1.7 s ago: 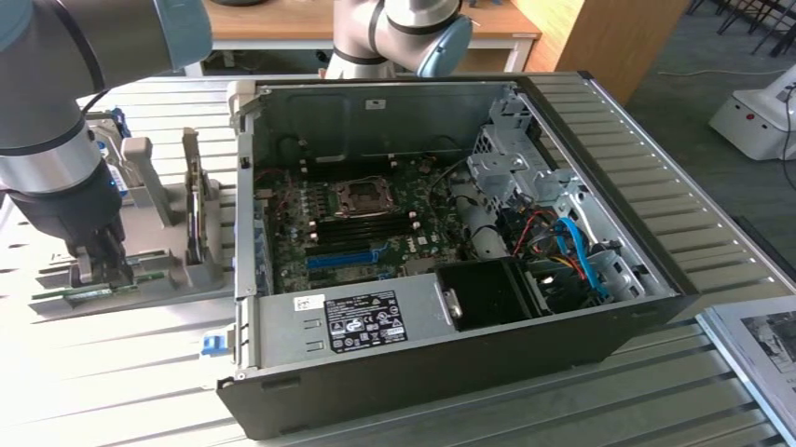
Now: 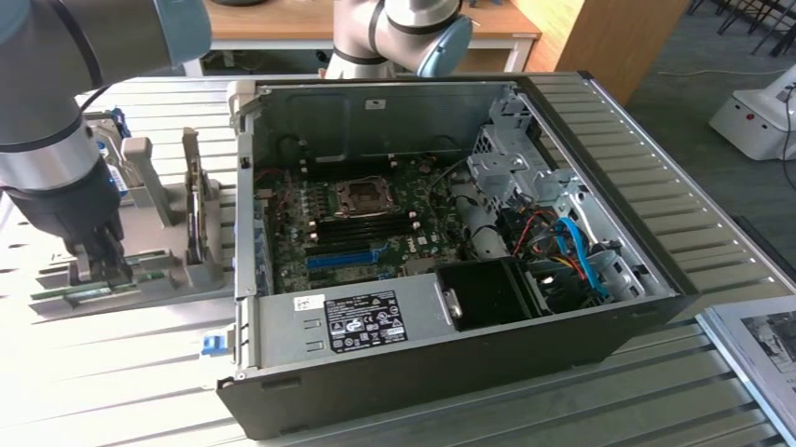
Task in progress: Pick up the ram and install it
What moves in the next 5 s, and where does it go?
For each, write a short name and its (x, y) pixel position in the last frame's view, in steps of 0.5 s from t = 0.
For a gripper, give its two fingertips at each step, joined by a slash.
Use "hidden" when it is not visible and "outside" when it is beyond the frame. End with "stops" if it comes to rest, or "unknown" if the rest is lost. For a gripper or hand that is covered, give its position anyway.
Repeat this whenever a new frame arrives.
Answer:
green RAM stick: (102, 288) (101, 286) (99, 284) (98, 282) (95, 280) (93, 278) (90, 274) (87, 271) (84, 267) (80, 263) (77, 259)
black two-finger gripper: (121, 286)/(121, 281) (119, 284)/(120, 279) (117, 282)/(118, 277) (116, 279)/(116, 274) (113, 276)/(115, 271) (111, 274)/(113, 269) (109, 271)/(110, 266) (107, 267)/(108, 262) (104, 263)/(106, 258) (102, 259)/(103, 254) (99, 255)/(101, 250)

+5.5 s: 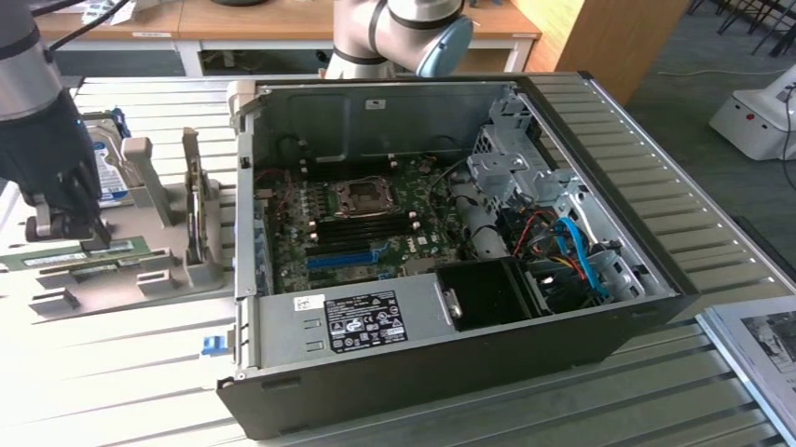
green RAM stick: (73, 255) (70, 248) (65, 242) (60, 236) (55, 229) (51, 223) (47, 220) (43, 214) (38, 207) (34, 201) (28, 193)
black two-finger gripper: (96, 250)/(97, 245) (92, 244)/(93, 239) (87, 238)/(89, 233) (82, 232)/(83, 227) (78, 225)/(79, 220) (74, 219)/(76, 214) (71, 215)/(72, 210) (66, 209)/(68, 205) (62, 203)/(63, 198) (57, 196)/(58, 191) (52, 188)/(53, 183)

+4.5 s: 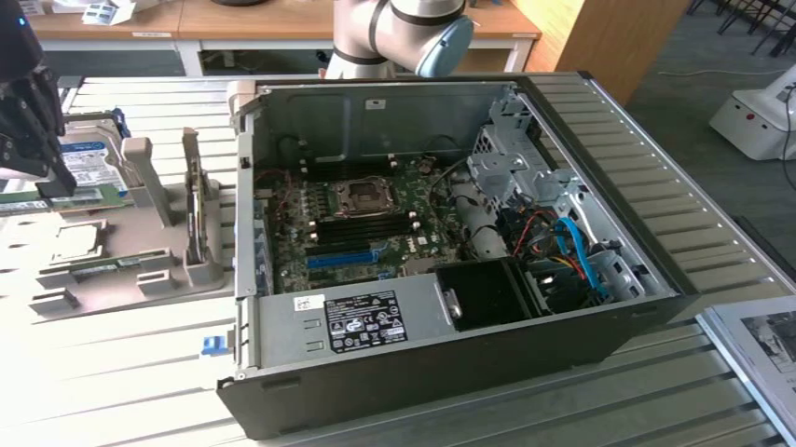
green RAM stick: (34, 201) (28, 193) (22, 186) (16, 178) (11, 171) (11, 171) (10, 170) (9, 168) (8, 167) (13, 166) (25, 165)
black two-finger gripper: (57, 196)/(58, 191) (52, 188)/(53, 183) (46, 181)/(48, 176) (41, 173)/(42, 168) (36, 166)/(37, 161) (35, 165)/(36, 161) (34, 164)/(35, 159) (32, 161)/(34, 156) (32, 161)/(34, 156) (37, 160)/(39, 155) (50, 159)/(51, 154)

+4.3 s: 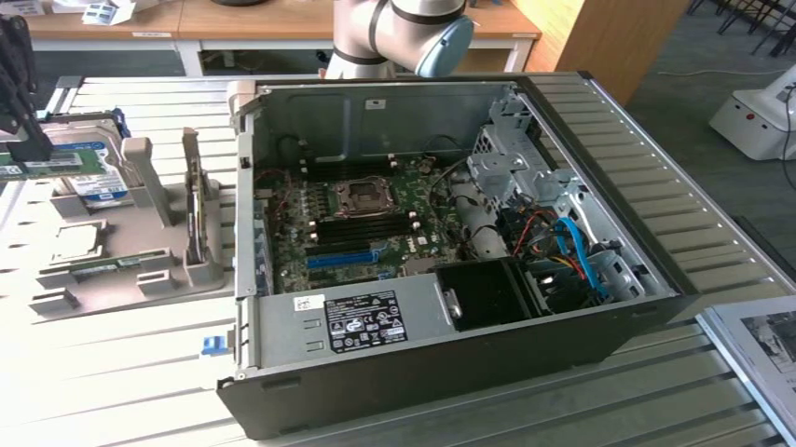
green RAM stick: (7, 166) (20, 166) (33, 165) (46, 164) (58, 163) (70, 162) (82, 162) (97, 161) (114, 160) (131, 159) (147, 158)
black two-finger gripper: (32, 160)/(34, 155) (45, 160)/(46, 155) (58, 159)/(59, 154) (70, 158)/(72, 154) (83, 158)/(84, 153) (96, 157)/(97, 152) (109, 157)/(111, 152) (125, 156)/(126, 151) (142, 155)/(143, 150) (159, 154)/(161, 149) (176, 153)/(177, 148)

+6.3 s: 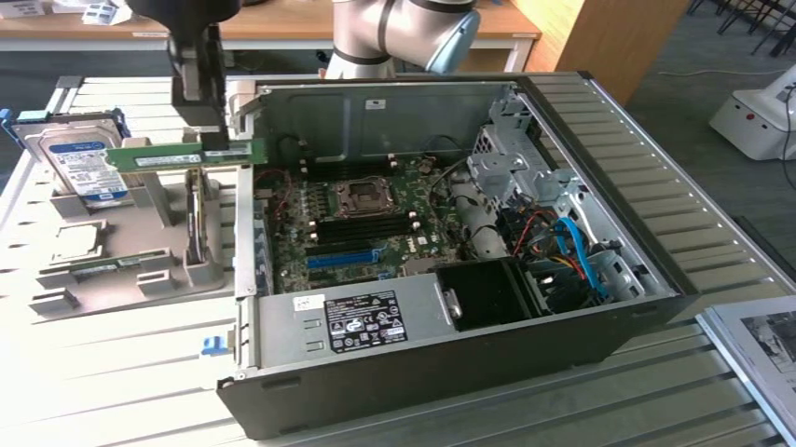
green RAM stick: (188, 155) (205, 154) (221, 154) (236, 153) (251, 151) (280, 150) (305, 149) (317, 149) (330, 148) (342, 148) (350, 147)
black two-finger gripper: (216, 150)/(216, 145) (232, 149)/(232, 144) (247, 149)/(247, 144) (263, 148)/(263, 143) (279, 147)/(279, 142) (307, 145)/(307, 140) (332, 144)/(332, 139) (345, 143)/(345, 138) (358, 142)/(358, 137) (371, 142)/(371, 137) (379, 141)/(379, 136)

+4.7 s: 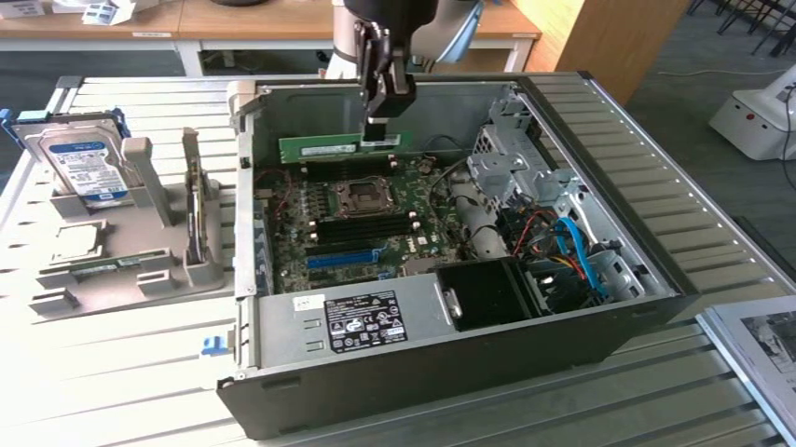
green RAM stick: (345, 148) (354, 147) (357, 147) (358, 147) (360, 150) (361, 153) (362, 156) (362, 160) stops
black two-finger gripper: (373, 142)/(373, 137) (382, 141)/(382, 136) (386, 140)/(386, 135) (387, 141)/(387, 136) (388, 144)/(388, 139) (389, 147)/(389, 142) (390, 150)/(390, 145) (390, 154)/(390, 149) stops

